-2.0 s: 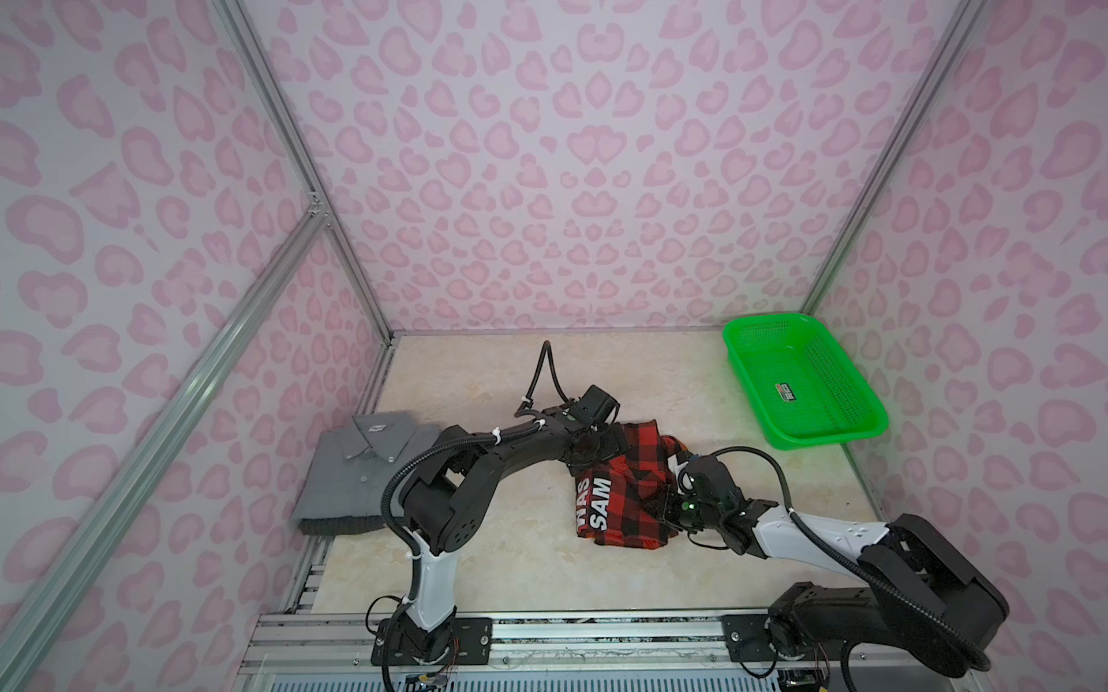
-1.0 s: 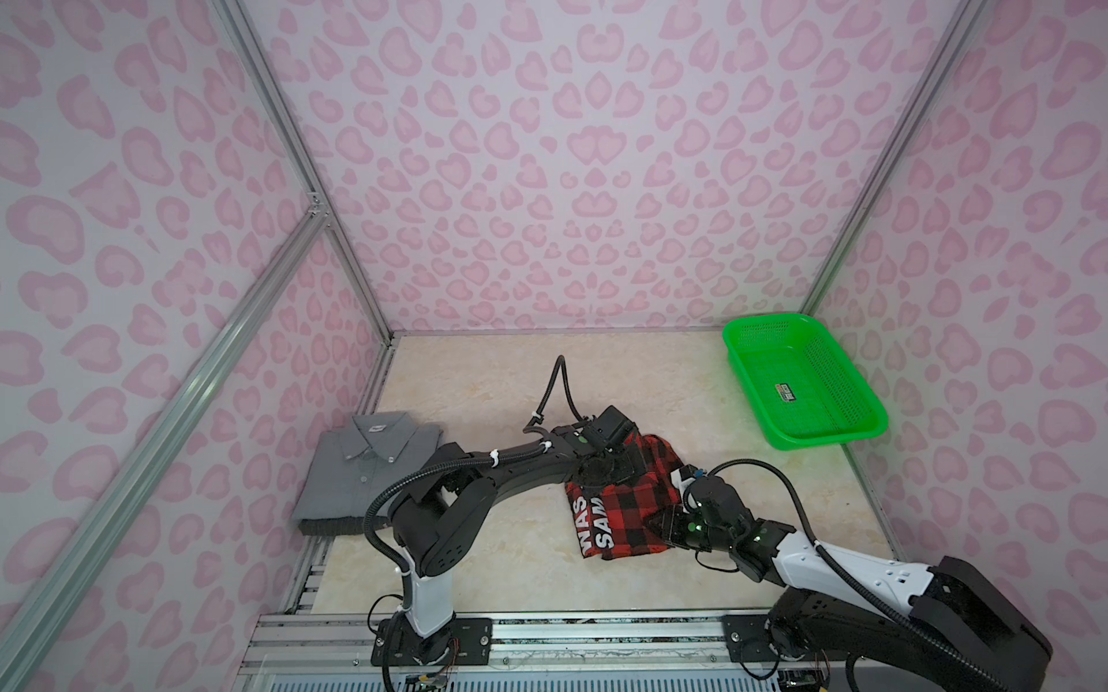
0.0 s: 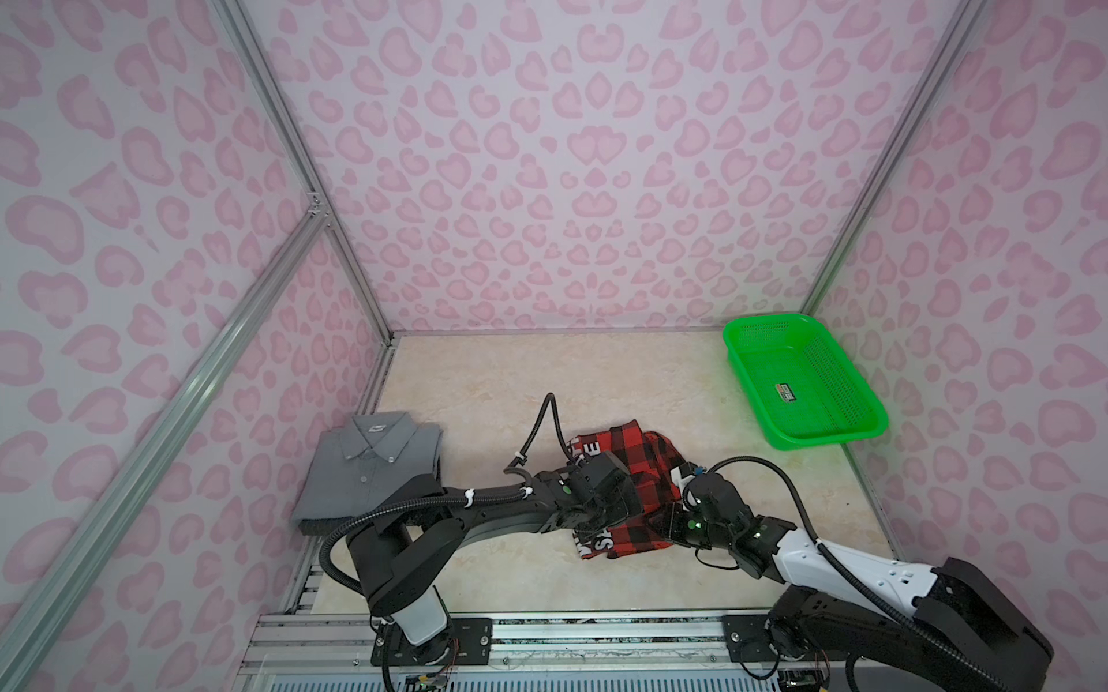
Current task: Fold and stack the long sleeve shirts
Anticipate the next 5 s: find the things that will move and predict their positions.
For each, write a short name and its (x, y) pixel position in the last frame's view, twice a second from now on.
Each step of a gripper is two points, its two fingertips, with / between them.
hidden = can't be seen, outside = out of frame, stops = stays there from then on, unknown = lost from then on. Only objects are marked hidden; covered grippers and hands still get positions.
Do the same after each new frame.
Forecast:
red and black plaid shirt: (625, 490) (627, 485) (624, 486) (621, 487) (616, 489) (611, 491) (608, 491) (608, 491) (620, 487) (672, 470) (689, 495)
robot's left gripper: (603, 528)/(641, 508) (591, 487)/(633, 468) (625, 486)/(666, 473) (609, 488)/(647, 473) (604, 493)/(640, 479) (604, 481)/(639, 466) (582, 509)/(617, 498) (589, 513)/(621, 503) (590, 506)/(626, 494) (556, 458)/(594, 441) (530, 487)/(564, 469)
robot's right gripper: (644, 519)/(652, 522) (679, 454)/(705, 462) (675, 455)/(694, 462) (651, 467)/(669, 473) (647, 476)/(667, 479) (656, 472)/(676, 478) (641, 478)/(659, 481) (625, 484)/(641, 485) (643, 479)/(644, 479) (691, 447)/(693, 446) (674, 463)/(676, 462)

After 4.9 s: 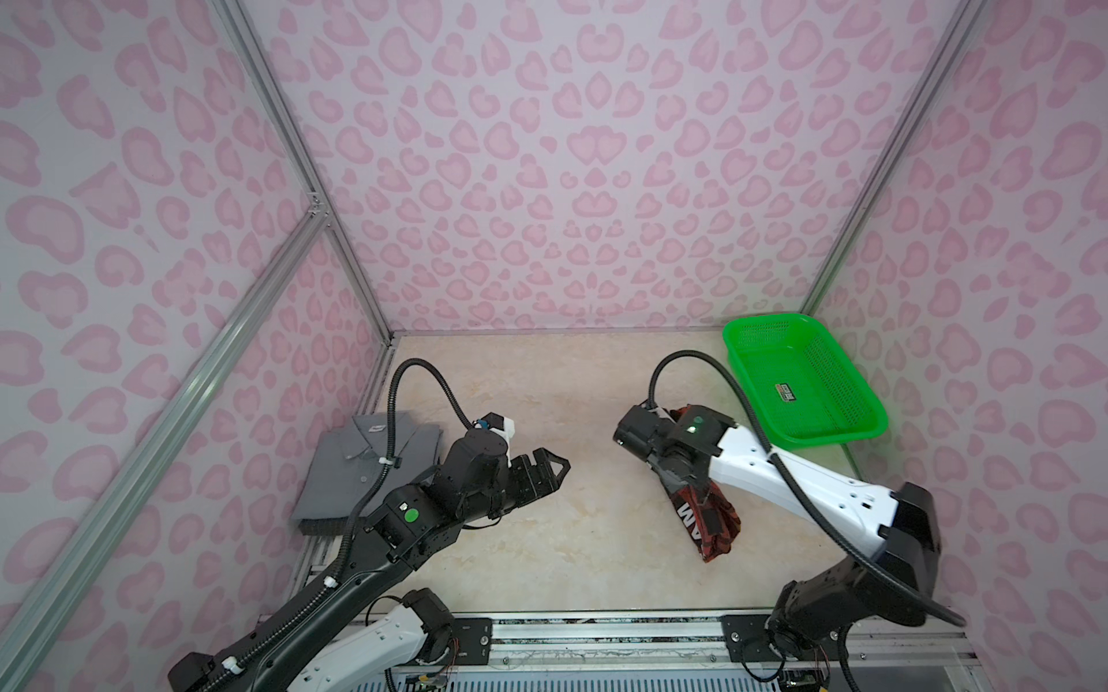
red and black plaid shirt: (696, 491) (646, 516) (646, 520) (642, 522) (640, 523) (639, 524) (614, 525) (592, 524) (594, 526) (602, 531) (611, 536)
robot's left gripper: (534, 481)/(568, 464) (484, 527)/(523, 506) (494, 514)/(529, 493) (523, 528)/(556, 508) (554, 534)/(589, 519) (562, 540)/(598, 528) (546, 510)/(584, 497) (534, 548)/(572, 537) (532, 586)/(571, 574) (536, 564)/(573, 548) (551, 491)/(585, 480)
robot's right gripper: (689, 456)/(691, 455) (613, 518)/(621, 508) (578, 531)/(601, 514) (614, 530)/(625, 526) (618, 522)/(637, 518) (697, 527)/(713, 529) (649, 578)/(664, 577) (615, 531)/(632, 528) (625, 466)/(640, 464) (651, 513)/(662, 512) (647, 548)/(664, 547)

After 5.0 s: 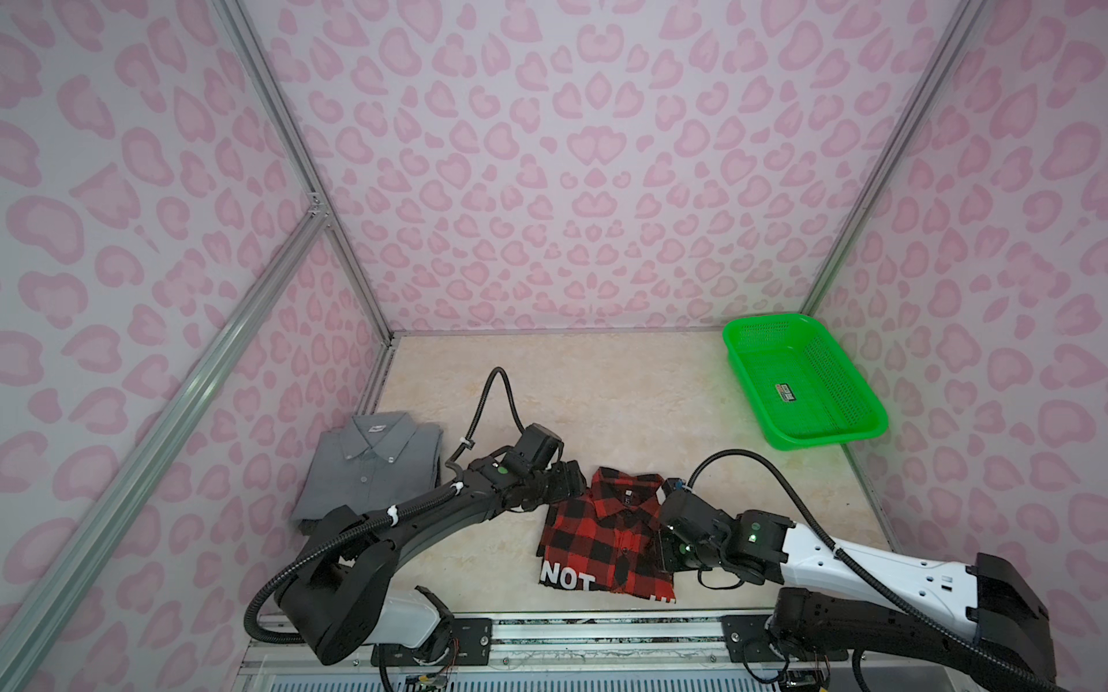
red and black plaid shirt: (611, 536) (611, 536) (611, 536) (612, 536) (615, 536) (616, 535) (618, 533) (614, 534) (610, 534) (608, 534) (574, 509)
robot's left gripper: (552, 494)/(586, 484) (548, 514)/(582, 504) (573, 552)/(609, 546) (566, 568)/(603, 561) (570, 569)/(606, 563) (574, 568)/(609, 561) (573, 568)/(607, 561) (549, 525)/(590, 517) (519, 546)/(560, 541) (556, 544)/(588, 542) (572, 544)/(575, 544)
robot's right gripper: (647, 550)/(664, 549) (661, 543)/(674, 543) (659, 520)/(677, 520) (657, 514)/(668, 513) (656, 514)/(670, 513) (635, 557)/(642, 556) (652, 557)/(658, 560) (670, 520)/(698, 529) (657, 551)/(685, 554) (642, 543)/(663, 544) (627, 541)/(628, 541)

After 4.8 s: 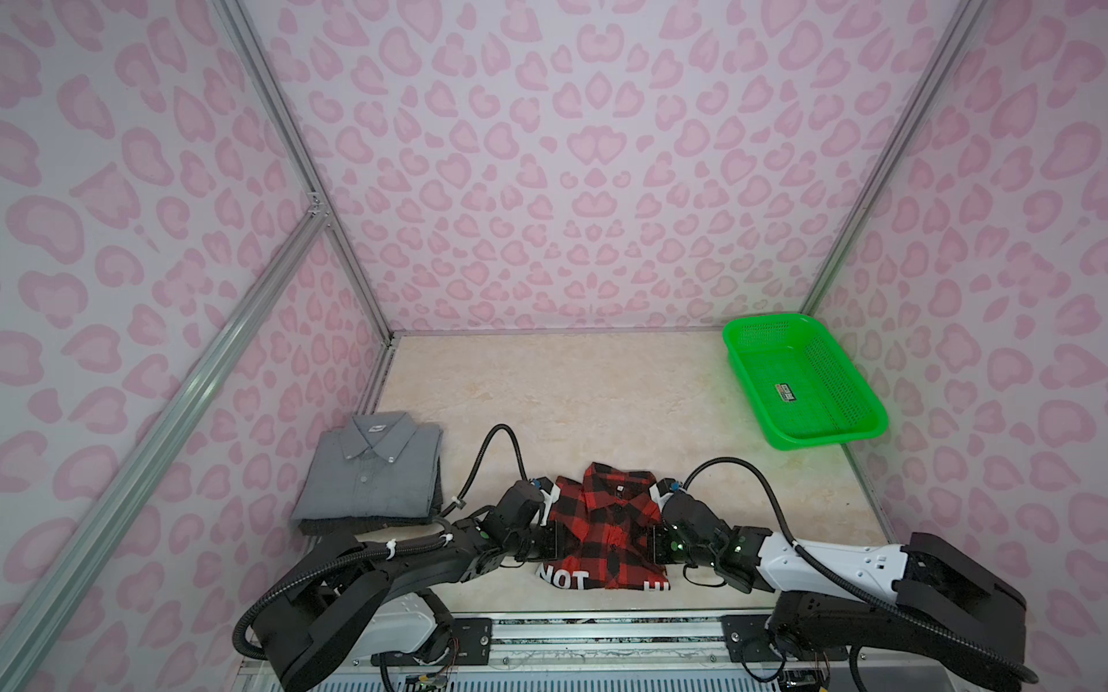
red and black plaid shirt: (606, 529) (525, 477) (440, 443) (401, 447) (386, 451) (379, 460) (375, 463) stops
robot's left gripper: (569, 547)/(579, 546) (544, 478)/(547, 477) (402, 457)/(406, 454) (349, 462)/(353, 459) (337, 462)/(341, 459) (315, 458)/(348, 427) (334, 446)/(372, 408) (354, 436)/(394, 402) (397, 435)/(438, 413) (410, 432)/(451, 417) (421, 429)/(463, 421)
robot's right gripper: (632, 542)/(643, 542) (579, 501)/(581, 501) (461, 447)/(462, 446) (414, 449)/(415, 449) (397, 454)/(398, 454) (399, 462)/(400, 462) (390, 466)/(413, 459) (414, 427)/(447, 413) (600, 375)/(644, 364) (723, 419)/(769, 428) (745, 423)/(790, 435)

